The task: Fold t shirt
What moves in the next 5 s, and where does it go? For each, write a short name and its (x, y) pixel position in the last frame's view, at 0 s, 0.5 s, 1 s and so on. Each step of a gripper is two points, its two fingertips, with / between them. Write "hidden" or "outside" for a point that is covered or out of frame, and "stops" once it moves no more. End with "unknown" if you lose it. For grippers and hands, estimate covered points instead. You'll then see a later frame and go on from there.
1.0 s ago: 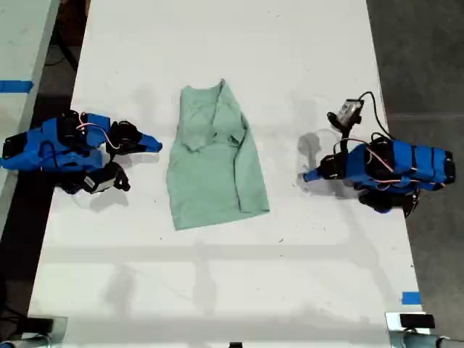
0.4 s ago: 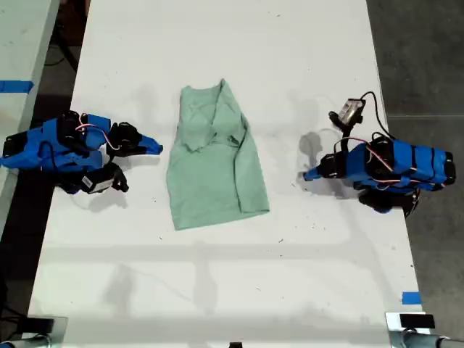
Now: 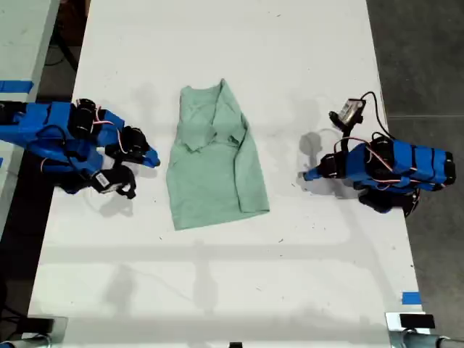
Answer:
green t-shirt: (215, 161) (215, 161) (215, 161) (195, 162) (200, 160) (202, 160) (199, 159) (198, 159) (197, 159) (196, 160) (208, 165)
robot's left gripper: (159, 163)/(159, 163) (176, 184)/(189, 180) (178, 189)/(185, 188) (160, 182)/(160, 182) (176, 160)/(176, 160) (213, 177)/(225, 176) (199, 174)/(201, 174) (159, 157)/(172, 152) (164, 163)/(173, 159) (165, 168)/(165, 168) (218, 184)/(227, 186)

